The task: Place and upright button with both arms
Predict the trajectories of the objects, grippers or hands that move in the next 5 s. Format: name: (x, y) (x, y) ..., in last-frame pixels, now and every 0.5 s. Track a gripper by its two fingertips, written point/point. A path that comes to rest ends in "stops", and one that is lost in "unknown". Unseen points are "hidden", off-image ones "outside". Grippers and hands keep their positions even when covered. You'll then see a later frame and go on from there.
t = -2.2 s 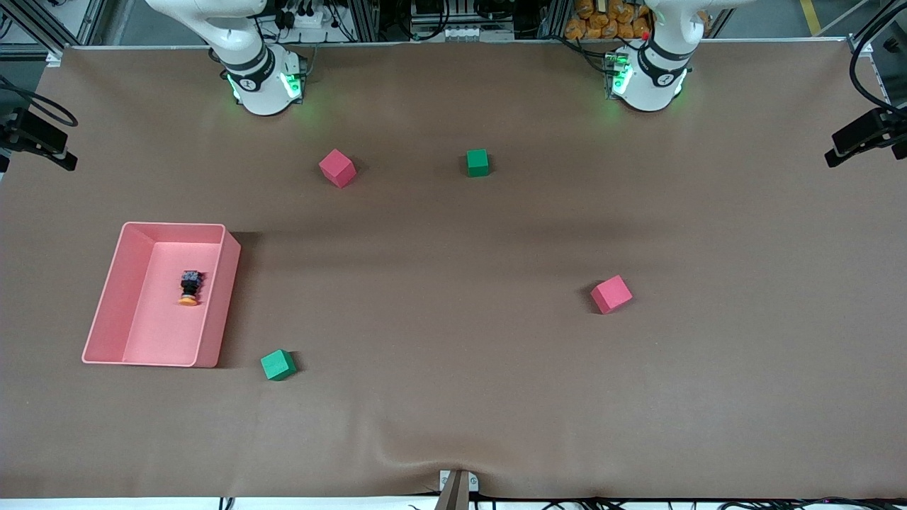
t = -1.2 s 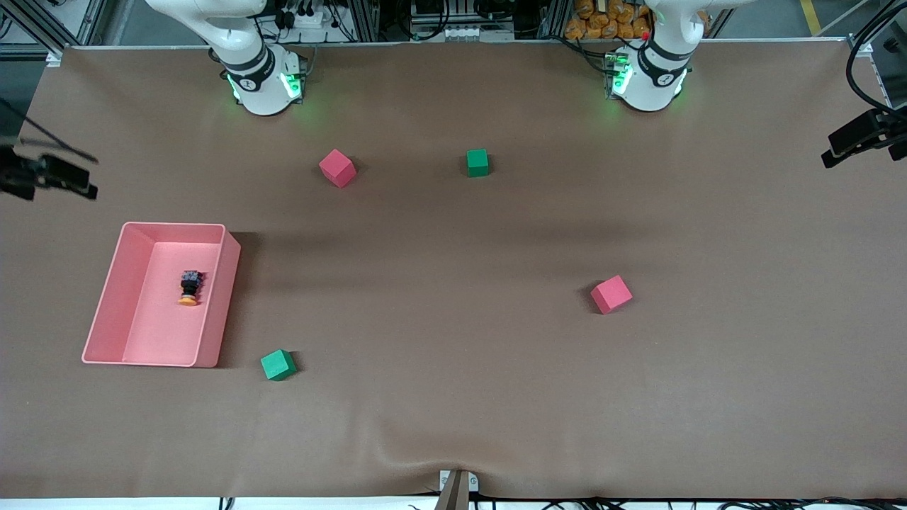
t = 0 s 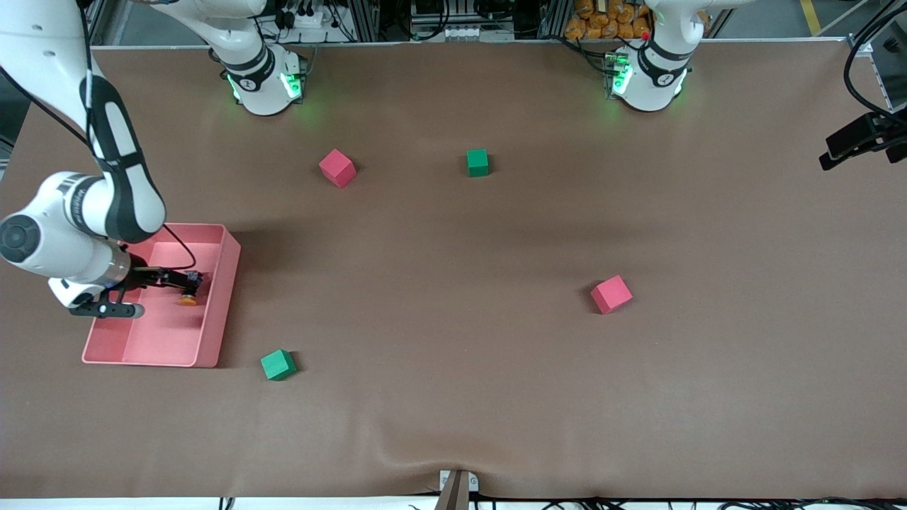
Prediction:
black push button with orange cap: (190, 288) (189, 288) (187, 288) (173, 286) (175, 283) (302, 287) (384, 281) (466, 276) stops
robot's left gripper: (825, 165)/(887, 157) (824, 165)/(886, 158) (824, 165)/(886, 158) (824, 165)/(886, 158) (823, 165)/(885, 158) (823, 165)/(885, 158) (822, 166)/(884, 158) (822, 166)/(884, 158) (819, 168)/(881, 161) (817, 168)/(878, 162) (778, 180)/(837, 177)
robot's right gripper: (147, 284)/(184, 286) (171, 288)/(203, 290) (176, 292)/(204, 293) (169, 293)/(181, 293) (156, 290)/(170, 290) (326, 296)/(341, 297) (452, 286)/(466, 285) (461, 284)/(474, 283) (452, 293)/(487, 292) (333, 314)/(377, 321) (147, 266)/(195, 281)

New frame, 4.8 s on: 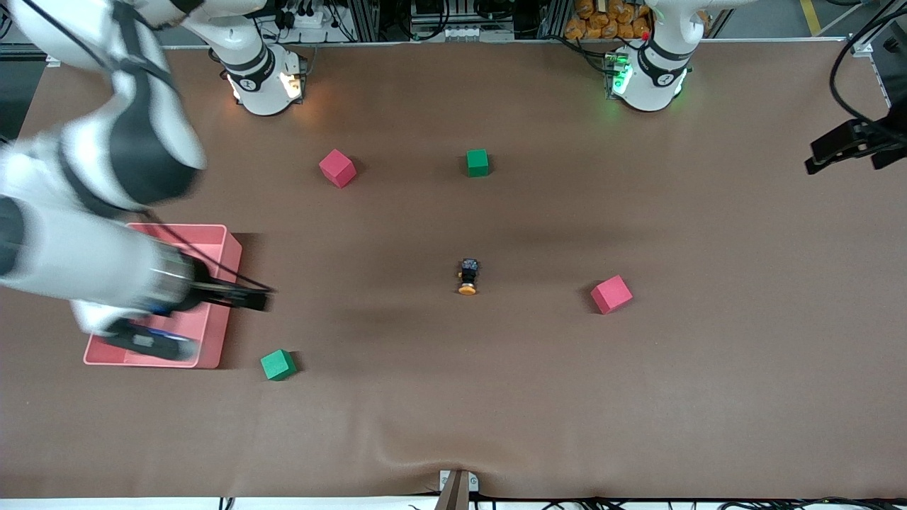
robot's left gripper: (810, 170)/(872, 164) (716, 200)/(773, 199) (580, 229)/(629, 227) (499, 260)/(541, 261) (462, 276)/(500, 277) (455, 273)/(491, 274) (458, 272)/(487, 274) (459, 271)/(485, 273) (460, 268)/(475, 269) (458, 271)/(474, 270) (460, 283)/(477, 280)
robot's right gripper: (224, 295)/(270, 305) (52, 218)/(106, 233) (11, 175)/(62, 190) (7, 181)/(64, 190) outside/(58, 187) (5, 172)/(64, 180) stops

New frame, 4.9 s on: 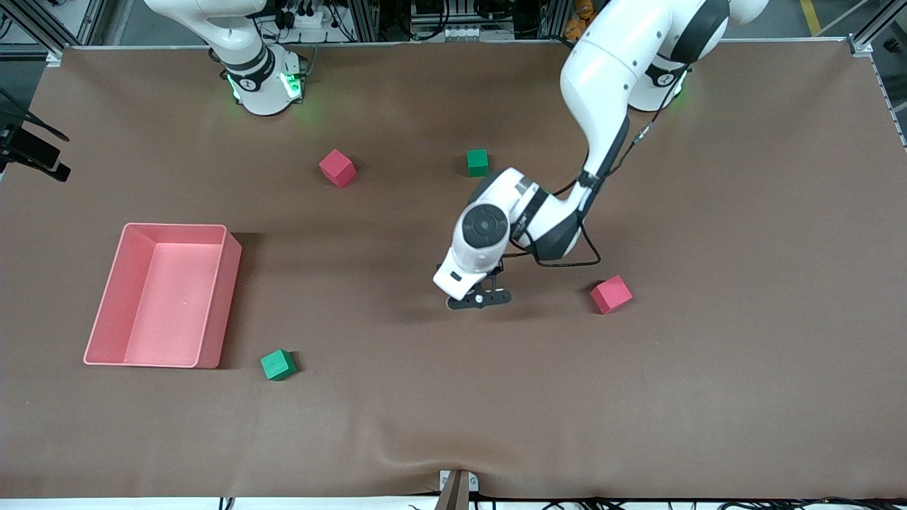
robot's left gripper: (458, 280)/(474, 277) (455, 284)/(471, 278) (428, 277)/(445, 271) (420, 284)/(436, 281) (418, 287)/(434, 285) (420, 287)/(437, 286) (401, 264)/(436, 259) (384, 227)/(419, 215) (427, 214)/(469, 193) (555, 226)/(602, 195) (651, 242)/(701, 212)

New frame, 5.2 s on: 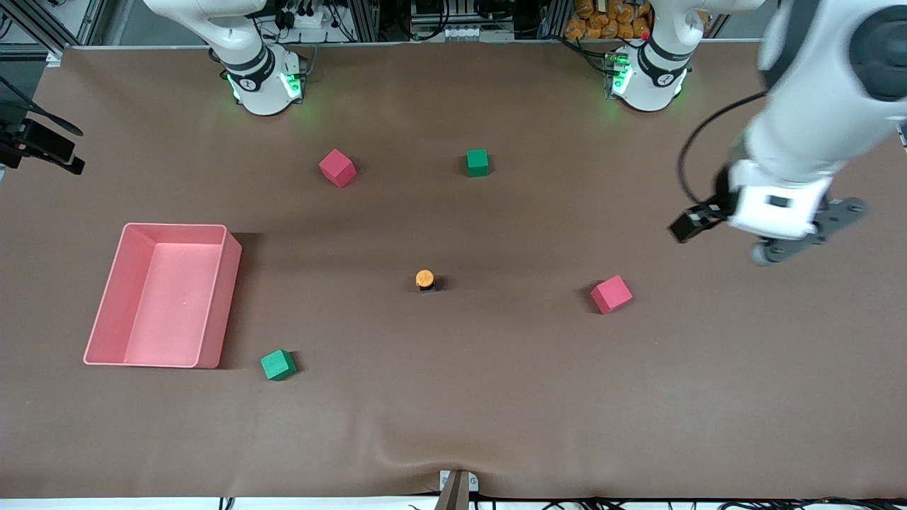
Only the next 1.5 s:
robot's left gripper: (684, 237)/(734, 210) (765, 218)/(822, 204) (771, 205)/(829, 194) (773, 185)/(834, 178)

